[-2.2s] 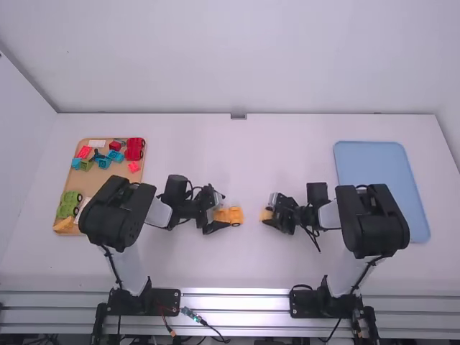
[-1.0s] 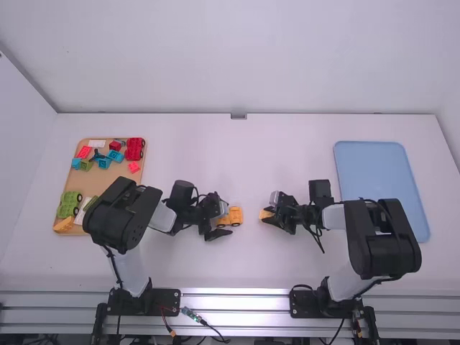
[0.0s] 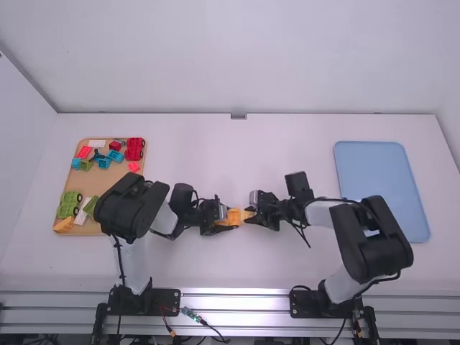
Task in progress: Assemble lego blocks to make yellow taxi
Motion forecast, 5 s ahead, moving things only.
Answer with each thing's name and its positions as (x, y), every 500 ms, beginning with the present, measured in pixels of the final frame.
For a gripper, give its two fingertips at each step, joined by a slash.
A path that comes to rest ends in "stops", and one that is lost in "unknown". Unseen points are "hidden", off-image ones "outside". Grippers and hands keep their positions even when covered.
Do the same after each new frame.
yellow curved lego block: (248, 215) (240, 220) (235, 218) stops
robot's right gripper: (245, 219)/(245, 212) (238, 225)/(238, 217) (234, 223)/(235, 215) (234, 221)/(235, 213) (233, 220)/(233, 213) (232, 223)/(233, 211) (231, 220)/(231, 207) (231, 214)/(231, 214) (233, 215)/(233, 215) stops

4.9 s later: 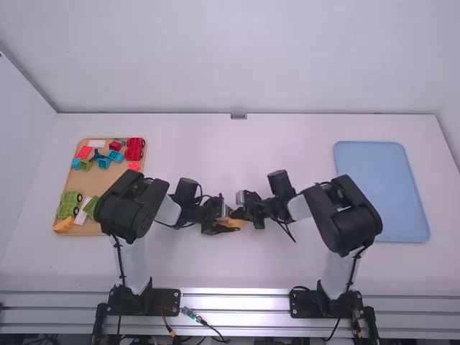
robot's left gripper: (234, 213)/(234, 229) (234, 213)/(234, 228) (234, 212)/(234, 228) (234, 208)/(235, 224) (235, 201)/(235, 226) (221, 189)/(226, 209) (189, 147)/(210, 166) (100, 143)/(131, 137) (98, 166)/(125, 166) (105, 162)/(125, 177) (112, 166)/(122, 189)
robot's right gripper: (231, 217)/(231, 217) (231, 221)/(231, 221) (235, 214)/(235, 214) (254, 200)/(268, 176) (259, 196)/(276, 173) (259, 195)/(276, 172) (259, 194)/(276, 170) (259, 192)/(276, 168) (258, 187)/(276, 163) (258, 186)/(276, 161) (262, 186)/(280, 162)

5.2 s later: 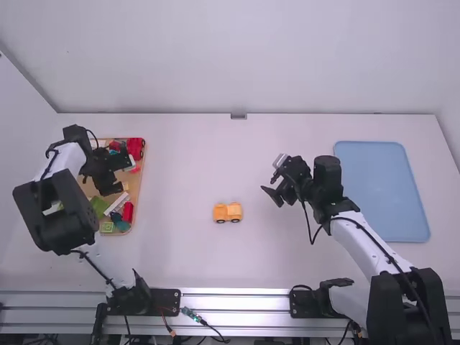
pale yellow lego brick: (122, 187) (122, 187) (122, 187) (122, 187) (122, 187) (122, 187) (122, 186) (124, 186) (150, 186) (175, 186) (197, 189)
robot's left gripper: (113, 168)/(122, 190) (121, 172)/(127, 194) (122, 175)/(127, 193) (121, 180)/(126, 195) (120, 181)/(123, 193) (121, 181)/(124, 191) (122, 184)/(124, 190) (124, 184)/(125, 190) (123, 167)/(125, 172) (165, 162)/(166, 168) (197, 190)/(197, 197)

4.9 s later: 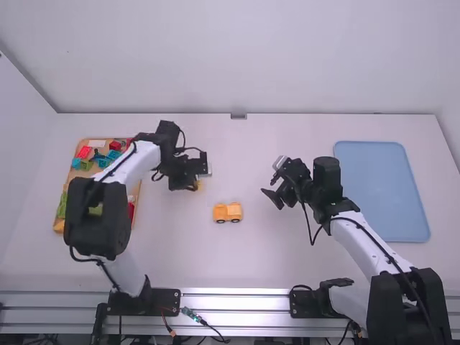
pale yellow lego brick: (196, 185) (199, 205) stops
robot's left gripper: (195, 180)/(195, 186) (199, 207)/(199, 214) (200, 206)/(200, 215) (198, 193)/(200, 220) (198, 181)/(201, 210) (203, 198)/(206, 226) (204, 199)/(205, 224) (203, 200)/(204, 224) (203, 201)/(203, 215) stops
robot's right gripper: (262, 189)/(280, 165) (262, 189)/(280, 165) (262, 189)/(280, 165) (262, 189)/(280, 165) (256, 205)/(265, 179) (240, 220)/(243, 192) (236, 224)/(238, 196) (233, 220)/(236, 193) stops

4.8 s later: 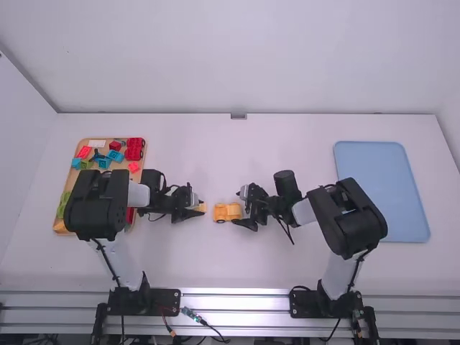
pale yellow lego brick: (201, 208) (201, 208) (200, 207) (204, 205) (214, 207) (219, 206) stops
robot's left gripper: (204, 204)/(204, 214) (205, 206)/(205, 210) (204, 206)/(205, 212) (207, 203)/(207, 209) (220, 204)/(220, 210) (224, 205)/(224, 212) (225, 201)/(224, 208) (224, 202)/(224, 209) stops
robot's right gripper: (233, 221)/(237, 194) (234, 222)/(238, 195) (229, 224)/(232, 197) (225, 222)/(227, 198) (225, 218)/(226, 204) stops

